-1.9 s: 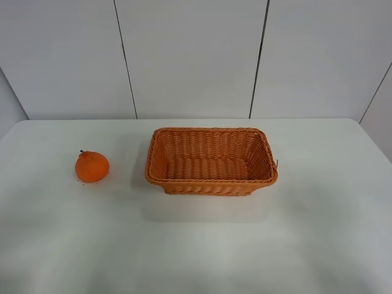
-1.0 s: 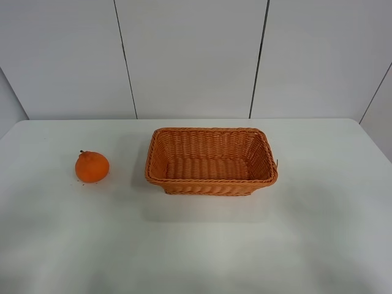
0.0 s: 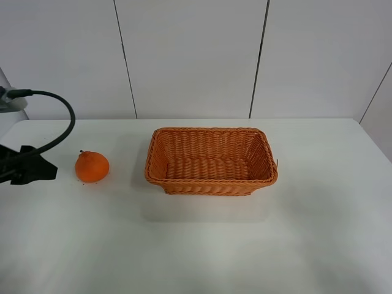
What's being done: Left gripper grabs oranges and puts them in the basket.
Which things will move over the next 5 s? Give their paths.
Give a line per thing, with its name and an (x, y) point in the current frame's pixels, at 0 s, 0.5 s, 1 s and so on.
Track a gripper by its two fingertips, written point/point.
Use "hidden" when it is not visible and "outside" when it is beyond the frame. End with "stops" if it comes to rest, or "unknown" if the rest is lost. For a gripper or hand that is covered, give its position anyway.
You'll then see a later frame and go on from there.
orange: (92, 167) (92, 167) (92, 167) (91, 167) (90, 167) (82, 147) (96, 116) (155, 126) (200, 137) (200, 152) (198, 158)
black robot gripper: (55, 178)/(57, 168) (82, 163)/(80, 152) (98, 159)/(96, 148) (102, 169)/(98, 156) (91, 168)/(100, 157) (82, 147)/(90, 133) (99, 118)/(102, 103) (156, 127)/(163, 113) (200, 136)/(210, 125) (200, 151)/(210, 140) (199, 158)/(209, 147)

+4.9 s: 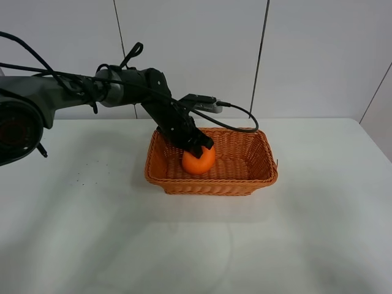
black robot gripper: (198, 157)/(209, 147) (200, 160)/(209, 148) (207, 161)/(204, 151) (207, 140)/(203, 131) (160, 112)/(157, 102) (112, 85)/(112, 73) (45, 78)/(45, 66) (31, 89)/(31, 77) outside outside outside

